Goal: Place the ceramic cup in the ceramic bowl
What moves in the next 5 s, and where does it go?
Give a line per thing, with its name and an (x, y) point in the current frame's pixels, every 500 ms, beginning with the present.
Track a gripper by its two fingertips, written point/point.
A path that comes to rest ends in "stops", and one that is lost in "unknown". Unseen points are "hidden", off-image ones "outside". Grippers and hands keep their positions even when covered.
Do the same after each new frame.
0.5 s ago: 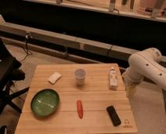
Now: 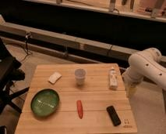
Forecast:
robot's right gripper: (129, 98)/(124, 79) (129, 98)/(124, 79) (129, 98)/(124, 79) (129, 97)/(124, 78) (128, 97)/(123, 78) (127, 96)/(122, 77) (126, 95)/(121, 77) (125, 95)/(121, 76) (124, 94)/(120, 76) (123, 94)/(119, 75) (122, 93)/(118, 75)

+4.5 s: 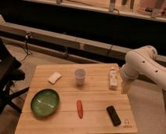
robot's right gripper: (123, 94)/(119, 75) (122, 93)/(118, 75) (121, 93)/(117, 74) (120, 92)/(116, 74) (118, 91)/(114, 73) (116, 89)/(112, 71) (114, 88)/(109, 70) (112, 87)/(107, 69) (109, 86)/(104, 68) (107, 85)/(102, 67) (105, 84)/(100, 67)

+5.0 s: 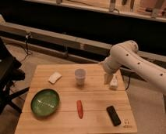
robot's right gripper: (105, 84)/(100, 67) (104, 84)/(98, 67) (102, 83)/(96, 66) (101, 83)/(95, 66) (100, 83)/(94, 66) (99, 82)/(93, 66) (98, 82)/(92, 67) (97, 83)/(91, 67) (97, 83)/(90, 68) (96, 83)/(89, 68) (95, 84)/(88, 69)

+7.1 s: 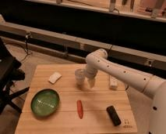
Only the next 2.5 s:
robot's right gripper: (91, 88)/(80, 75) (91, 89)/(80, 76) (91, 90)/(80, 77) (91, 90)/(80, 77) (91, 91)/(81, 78) (90, 90)/(82, 80)

